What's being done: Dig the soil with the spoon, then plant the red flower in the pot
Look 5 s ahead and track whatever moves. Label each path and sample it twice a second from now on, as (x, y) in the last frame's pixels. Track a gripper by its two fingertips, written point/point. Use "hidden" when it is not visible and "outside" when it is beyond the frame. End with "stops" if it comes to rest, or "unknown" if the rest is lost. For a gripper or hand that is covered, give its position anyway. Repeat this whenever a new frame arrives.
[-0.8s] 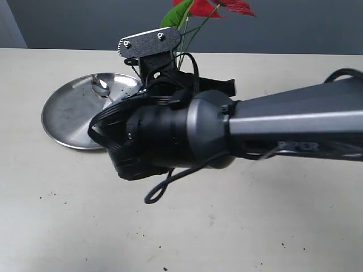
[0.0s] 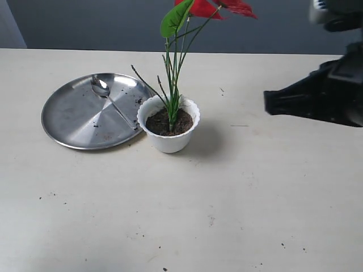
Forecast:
robot's right gripper: (324, 77)/(324, 77) (345, 45)/(345, 45) (357, 37)/(357, 37) outside outside outside outside stops

